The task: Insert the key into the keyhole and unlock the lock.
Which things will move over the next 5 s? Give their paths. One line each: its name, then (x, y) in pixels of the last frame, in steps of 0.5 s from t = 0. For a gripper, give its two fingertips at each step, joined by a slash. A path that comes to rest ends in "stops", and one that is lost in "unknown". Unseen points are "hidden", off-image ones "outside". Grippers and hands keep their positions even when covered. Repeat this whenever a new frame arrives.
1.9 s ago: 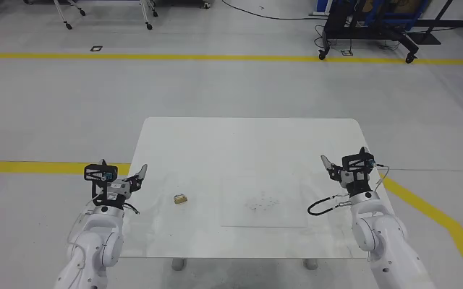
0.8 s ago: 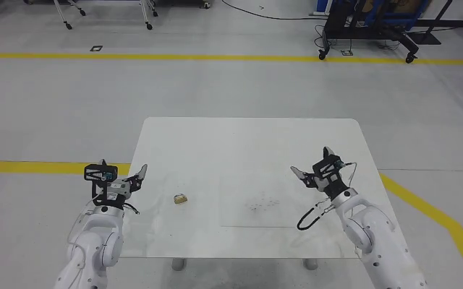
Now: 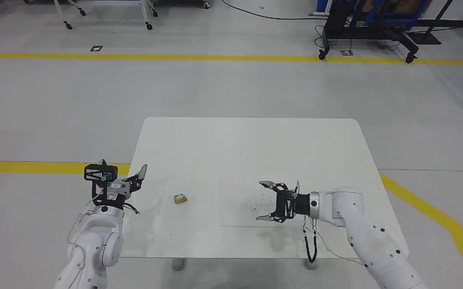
small silver key: (253, 209) (253, 209) (253, 211) (253, 214) (252, 212) (252, 204) (253, 193) (258, 179) (257, 173) (244, 173) (238, 173)
robot's left gripper: (105, 162)/(151, 167) (105, 162)/(151, 167) (105, 162)/(151, 167) (105, 162)/(151, 167) (105, 162)/(151, 167) (105, 162)/(151, 167) (105, 162)/(151, 167) (105, 162)/(151, 167) (108, 160)/(153, 166) (177, 147)/(193, 157) (196, 152)/(196, 158)
robot's right gripper: (258, 223)/(261, 181) (257, 217)/(253, 200) (250, 214)/(250, 214) (255, 218)/(252, 208) (254, 221)/(250, 209) (252, 205)/(252, 205) (253, 193)/(253, 192) (254, 176)/(254, 175) (263, 170)/(263, 169) (245, 170)/(245, 169) (244, 169)/(244, 169)

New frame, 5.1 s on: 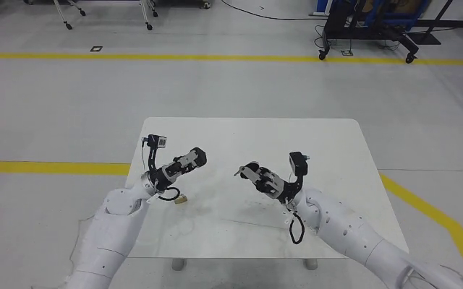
small silver key: (237, 173) (236, 163) (234, 161) (233, 161) (233, 161) (233, 161) (235, 166) (239, 177) (241, 178) (258, 172) (265, 169)
robot's left gripper: (204, 153)/(193, 154) (230, 159)/(223, 159) (235, 162)/(233, 163) (234, 164)/(233, 164) (230, 161)/(230, 161) (225, 156)/(225, 156) (232, 169)/(232, 169) (237, 177)/(237, 177) (236, 178)/(236, 178) (224, 162)/(222, 166) (183, 152)/(202, 171)
robot's right gripper: (242, 168)/(242, 168) (240, 158)/(240, 158) (234, 157)/(234, 157) (237, 157)/(237, 157) (237, 159)/(237, 159) (244, 169)/(241, 156) (245, 176)/(253, 159) (242, 178)/(246, 172) (242, 176)/(242, 176) (259, 169)/(259, 169) (274, 165)/(274, 165)

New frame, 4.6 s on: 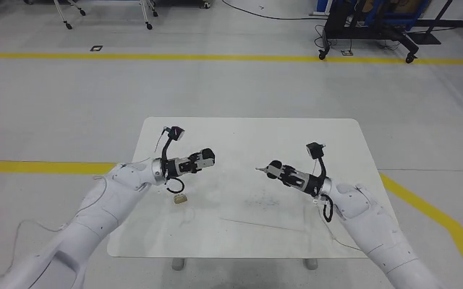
brass padlock: (180, 199) (180, 199) (180, 199) (180, 199) (181, 198) (185, 190) (196, 176) (204, 156) (212, 143) (217, 147) (219, 151)
small silver key: (262, 170) (266, 168) (269, 167) (269, 167) (269, 167) (269, 167) (269, 167) (269, 154) (270, 134) (260, 126) (236, 126)
robot's left gripper: (214, 155)/(211, 163) (176, 158)/(198, 180) (163, 189)/(189, 217) (170, 191)/(185, 208) (180, 196)/(184, 200) (183, 193)/(184, 194) (197, 168)/(197, 168) (202, 155)/(203, 155) (206, 137)/(206, 137) (211, 146)/(211, 145) (215, 151)/(215, 151)
robot's right gripper: (266, 167)/(266, 167) (274, 165)/(274, 165) (274, 165)/(274, 165) (274, 165)/(274, 165) (274, 165)/(274, 165) (274, 165)/(274, 165) (274, 165)/(274, 165) (270, 154)/(270, 154) (276, 136)/(276, 136) (265, 121)/(264, 121) (239, 125)/(238, 125)

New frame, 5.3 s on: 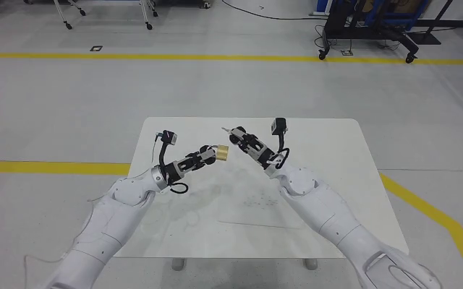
brass padlock: (220, 152) (211, 157) (207, 154) (209, 154) (212, 158) (214, 165) (216, 174) (218, 177) stops
small silver key: (228, 131) (222, 138) (226, 136) (236, 135) (245, 138) (242, 151) (233, 169) (228, 182) (226, 187) stops
robot's left gripper: (215, 151)/(215, 151) (213, 148)/(213, 148) (210, 145)/(210, 145) (210, 144)/(210, 144) (217, 153)/(217, 153) (219, 156)/(219, 156) (220, 172)/(220, 171) stops
robot's right gripper: (232, 129)/(232, 129) (226, 136)/(226, 136) (228, 137)/(228, 137) (236, 132)/(236, 132) (254, 138)/(254, 138) (247, 144)/(247, 144) (235, 171)/(235, 171) (225, 184)/(225, 184) stops

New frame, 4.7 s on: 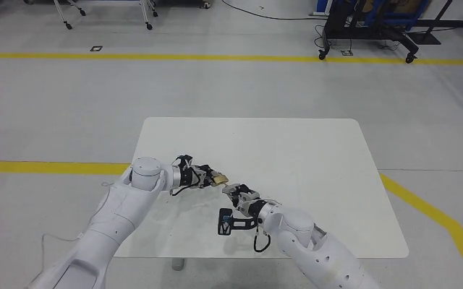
small silver key: (226, 186) (225, 186) (224, 186) (226, 185) (226, 185) (225, 186) (226, 185) (227, 184) (227, 184) (227, 181) (228, 175)
robot's right gripper: (225, 188)/(225, 187) (225, 187)/(225, 187) (223, 187)/(223, 187) (224, 186)/(224, 186) (224, 186)/(224, 186) (225, 187)/(225, 187) (224, 187)/(224, 186) (224, 184)/(224, 184) (226, 182)/(226, 181) (226, 185)/(229, 172) (227, 197)/(240, 161)

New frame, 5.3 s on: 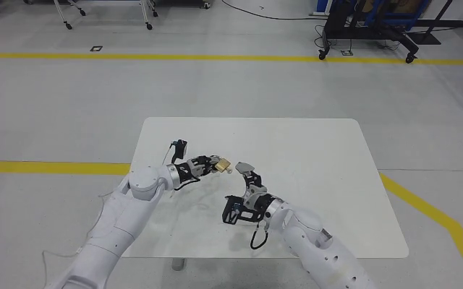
brass padlock: (221, 164) (221, 163) (221, 167) (221, 172) (221, 175) (222, 170) (222, 166) (223, 168) (223, 169) (225, 170) (227, 172)
small silver key: (227, 170) (228, 170) (227, 174) (225, 180) (224, 183) (225, 178) (226, 173) (227, 175) (228, 177) (231, 177) (233, 179)
robot's left gripper: (221, 159)/(221, 159) (220, 156)/(220, 156) (225, 165)/(225, 165) (224, 166)/(225, 166) (226, 170)/(226, 170) (221, 159)/(221, 159) (223, 159)/(223, 159) stops
robot's right gripper: (226, 199)/(241, 161) (223, 193)/(232, 173) (237, 193)/(237, 193) (220, 201)/(220, 200) (220, 192)/(220, 191) (224, 196)/(226, 186) (226, 188)/(232, 177) (224, 183)/(229, 174) (228, 177)/(228, 176) (231, 178)/(231, 177) (233, 182)/(236, 177)

